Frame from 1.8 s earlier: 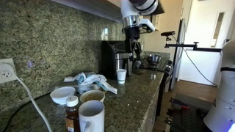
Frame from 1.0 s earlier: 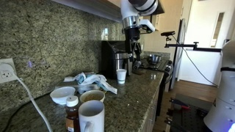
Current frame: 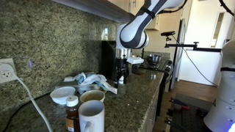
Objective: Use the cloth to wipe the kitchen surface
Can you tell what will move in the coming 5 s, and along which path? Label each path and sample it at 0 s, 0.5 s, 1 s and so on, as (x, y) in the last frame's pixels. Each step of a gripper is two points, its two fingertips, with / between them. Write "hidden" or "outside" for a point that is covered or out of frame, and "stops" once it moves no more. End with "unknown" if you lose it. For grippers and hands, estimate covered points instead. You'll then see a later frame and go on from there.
white and teal cloth: (94, 81) (94, 81) (94, 81) (94, 81) (94, 81) (97, 80) (103, 77) (113, 75) (122, 80) (127, 89) (129, 95)
gripper: (124, 84)/(117, 87) (113, 79)/(105, 83) (108, 79)/(100, 83) (106, 79)/(98, 83) (103, 81)/(99, 83) (105, 81)/(104, 82) (110, 71)/(109, 71) (121, 64)/(120, 64) (132, 66)/(131, 66) (138, 78)/(137, 79) (140, 91)/(139, 92)

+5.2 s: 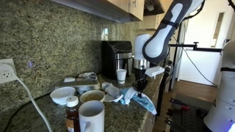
white and teal cloth: (129, 96) (130, 95) (123, 96) (120, 101) (125, 104) (129, 104) (131, 99) (133, 96) (127, 95) (121, 102) (121, 105)
gripper: (140, 95)/(139, 96) (141, 94)/(140, 94) (126, 92)/(125, 92) (117, 103)/(116, 104) (129, 109)/(128, 109) (148, 112)/(147, 112) (150, 102)/(149, 102) (150, 95)/(149, 95) (134, 90)/(133, 90) (121, 101)/(120, 102) (120, 106)/(119, 107)

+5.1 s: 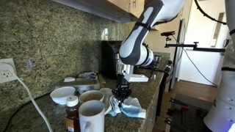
white and teal cloth: (122, 105) (130, 100) (134, 95) (131, 95) (126, 97) (122, 99) (128, 99) (135, 96) (131, 94) (123, 92) (118, 87)
gripper: (121, 106)/(120, 106) (136, 98)/(135, 99) (144, 92)/(143, 92) (137, 86)/(136, 86) (125, 95)/(124, 95) (121, 100)/(119, 100) (133, 99)/(132, 99) (144, 94)/(143, 94) (138, 91)/(137, 91) (127, 83)/(126, 84) (120, 74)/(119, 74)

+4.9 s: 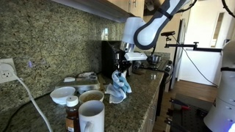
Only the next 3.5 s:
white and teal cloth: (118, 87) (114, 82) (106, 83) (99, 84) (92, 85) stops
gripper: (121, 75)/(120, 75) (113, 68)/(113, 68) (103, 64)/(102, 64) (89, 65)/(88, 65) (84, 77)/(83, 77) (86, 77)/(81, 78) (91, 71)/(80, 71) (100, 62)/(89, 62)

